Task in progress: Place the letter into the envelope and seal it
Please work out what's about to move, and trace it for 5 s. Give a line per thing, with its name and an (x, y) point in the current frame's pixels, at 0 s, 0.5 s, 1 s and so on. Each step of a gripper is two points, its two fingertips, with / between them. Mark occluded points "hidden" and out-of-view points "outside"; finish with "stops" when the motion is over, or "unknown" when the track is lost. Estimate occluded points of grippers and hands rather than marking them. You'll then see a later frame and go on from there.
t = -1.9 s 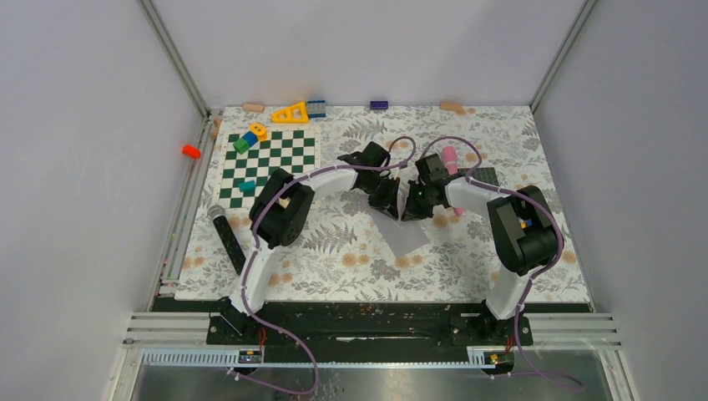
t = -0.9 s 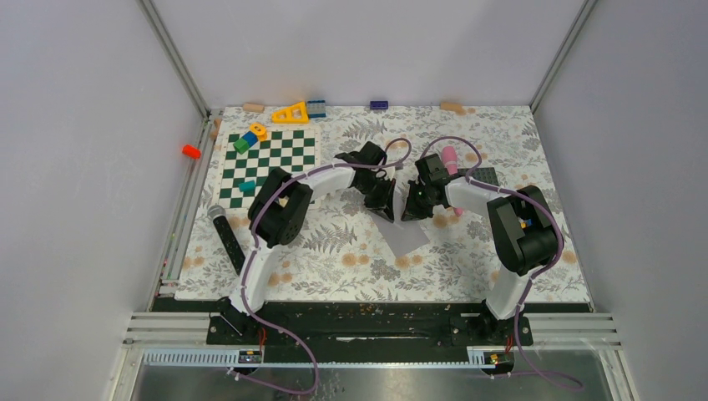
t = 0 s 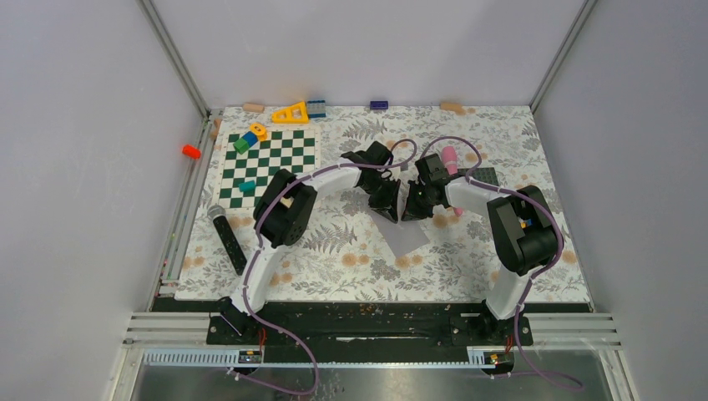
robot's left gripper: (396, 221)/(396, 221) (393, 214)/(393, 214) (390, 205)/(391, 205) (392, 213)/(392, 213) (394, 217)/(394, 217) (395, 219)/(395, 219) (399, 225)/(400, 225) (399, 225)/(399, 225) (399, 225)/(399, 225) (395, 223)/(396, 223) (390, 219)/(390, 219)

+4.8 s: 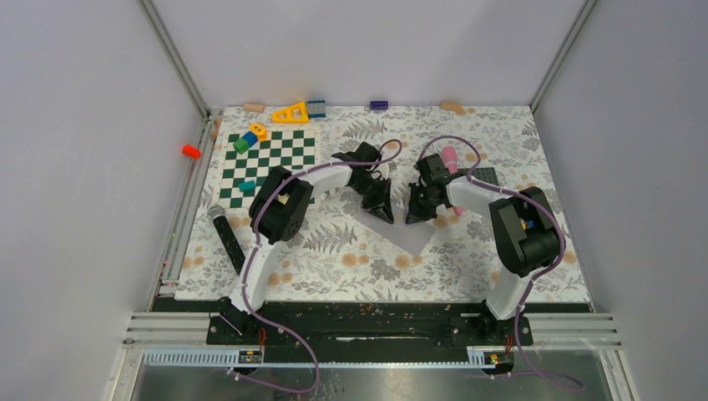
robot's left gripper: (392, 221)/(392, 221) (386, 210)/(386, 210) (386, 207)/(387, 207) (386, 203)/(386, 203) (393, 206)/(393, 206) (400, 214)/(401, 214) (400, 215)/(400, 215) (386, 205)/(386, 205) (398, 219)/(398, 219) (396, 221)/(396, 221) (390, 216)/(390, 216)

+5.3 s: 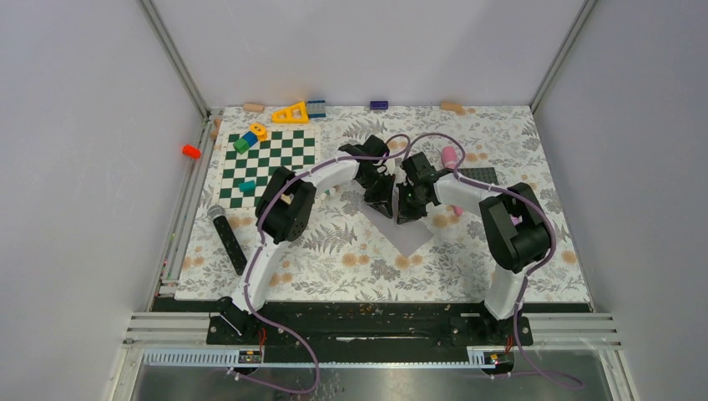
robot's left gripper: (391, 217)/(392, 217) (389, 212)/(393, 212) (355, 160)/(374, 161) (313, 171)/(333, 170) (313, 169)/(333, 169) (313, 169)/(333, 169) (307, 168)/(330, 172) (311, 175)/(327, 180) (316, 184)/(328, 189) (318, 189)/(327, 193) (321, 193)/(326, 195)
robot's right gripper: (399, 222)/(399, 222) (401, 215)/(401, 215) (392, 241)/(409, 216) (388, 251)/(395, 222) (403, 244)/(407, 216) (409, 234)/(413, 207) (408, 231)/(414, 202) (403, 190)/(429, 165) (402, 197)/(428, 173) stops

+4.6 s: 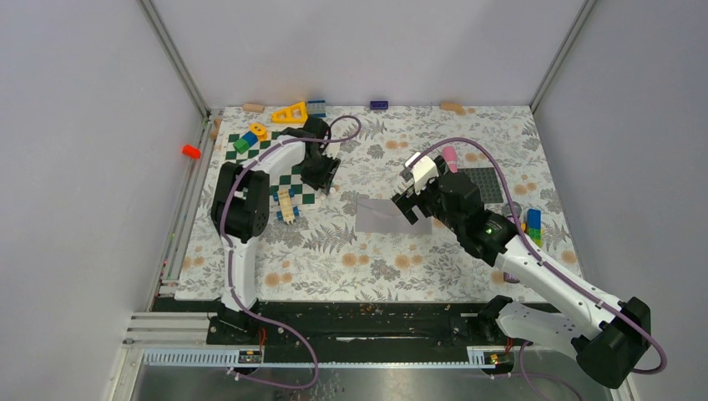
green and white glue stick: (329, 189) (329, 189) (338, 167) (362, 180) (380, 202) (383, 207) (383, 209) (386, 209) (387, 210) (387, 212) (390, 218)
robot's left gripper: (318, 189)/(327, 193) (322, 193)/(326, 194) (326, 184)/(330, 186) (359, 186)/(361, 190) (369, 206)/(371, 211) (373, 212)/(374, 217) (372, 213)/(374, 217) (370, 206)/(376, 225) (374, 211)/(377, 223) (379, 223)/(379, 227) (384, 232)/(384, 235)
robot's right gripper: (402, 198)/(427, 174) (402, 198)/(428, 174) (401, 193)/(427, 173) (390, 182)/(405, 179) (388, 196)/(398, 201) (386, 200)/(392, 204) (388, 204)/(390, 205) (388, 206)/(390, 207) (388, 206)/(390, 207) (389, 210)/(392, 210) (394, 218)/(398, 213)

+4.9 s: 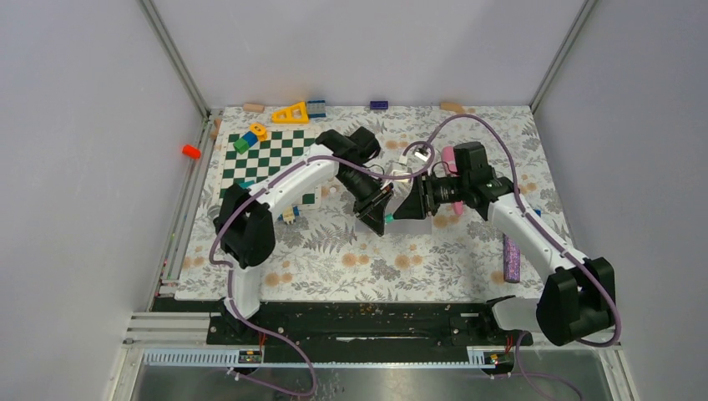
green and white glue stick: (391, 218) (389, 218) (387, 211) (387, 213) (387, 211) (386, 191) (385, 174) (384, 175) (384, 177) (389, 180) (388, 182)
robot's left gripper: (384, 231)/(384, 234) (383, 231)/(384, 234) (381, 222)/(382, 226) (383, 224)/(384, 228) (362, 184)/(371, 205) (358, 141)/(365, 162) (376, 166)/(383, 180) (381, 173)/(386, 183) (380, 176)/(383, 182) (381, 178)/(383, 181) (383, 181)/(384, 185)
robot's right gripper: (393, 216)/(397, 213) (389, 213)/(397, 209) (388, 211)/(395, 212) (388, 212)/(390, 213) (390, 209)/(392, 210) (388, 170)/(388, 170) (389, 172)/(390, 173) (388, 174)/(389, 174) (388, 175)/(389, 175) (388, 175)/(389, 176) (390, 180)/(394, 184)

